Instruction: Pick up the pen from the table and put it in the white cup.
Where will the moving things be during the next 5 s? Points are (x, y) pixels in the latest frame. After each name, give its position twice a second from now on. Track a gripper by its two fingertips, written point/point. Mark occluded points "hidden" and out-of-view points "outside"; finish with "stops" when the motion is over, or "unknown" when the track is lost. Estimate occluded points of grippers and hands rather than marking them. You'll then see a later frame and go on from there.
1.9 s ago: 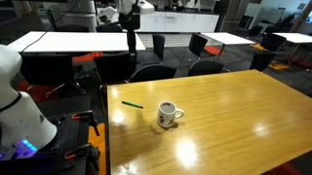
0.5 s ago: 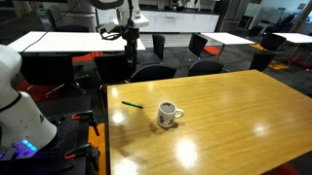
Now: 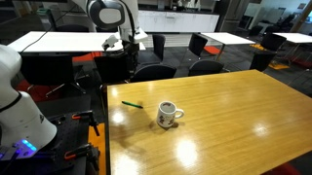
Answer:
gripper: (134, 76)/(136, 67) (133, 79)/(135, 70) (131, 82)/(136, 73) (131, 89)/(136, 80) (131, 94)/(136, 86) (130, 99)/(136, 90) (130, 104)/(136, 94) (129, 105)/(135, 96) (129, 106)/(135, 98) (131, 105)/(134, 101) (132, 103)/(133, 102)

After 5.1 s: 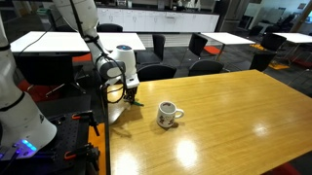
green pen: (134, 103) (134, 96) (137, 92) (142, 87) (146, 84) (151, 83) (155, 82) (157, 79) (157, 78) stops
gripper: (133, 103)/(133, 101) (132, 96)/(133, 95) (137, 93)/(137, 91) (140, 88)/(141, 87) (145, 85)/(146, 84) (150, 84)/(151, 84) (154, 85)/(156, 84) (154, 80)/(156, 80) (156, 80)/(158, 80) stops

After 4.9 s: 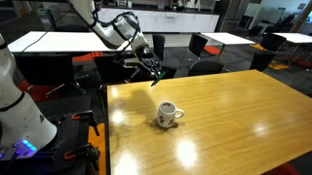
green pen: (159, 78) (165, 73) (166, 71) (166, 73) (169, 77) (171, 81) (174, 86) (174, 89) (175, 92) (174, 96) (170, 110)
gripper: (157, 80)/(159, 80) (163, 75)/(165, 75) (164, 74)/(166, 74) (164, 76)/(166, 76) (166, 80)/(168, 80) (171, 83)/(173, 83) (172, 88)/(174, 88) (172, 92)/(174, 92) (173, 95)/(175, 94) (172, 98)/(174, 97) (169, 98)/(177, 96)

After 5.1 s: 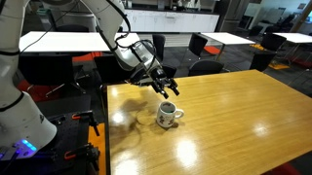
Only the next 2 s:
gripper: (168, 98)/(177, 95) (169, 87)/(181, 83) (172, 73)/(181, 68) (168, 66)/(172, 60) (158, 67)/(157, 60)

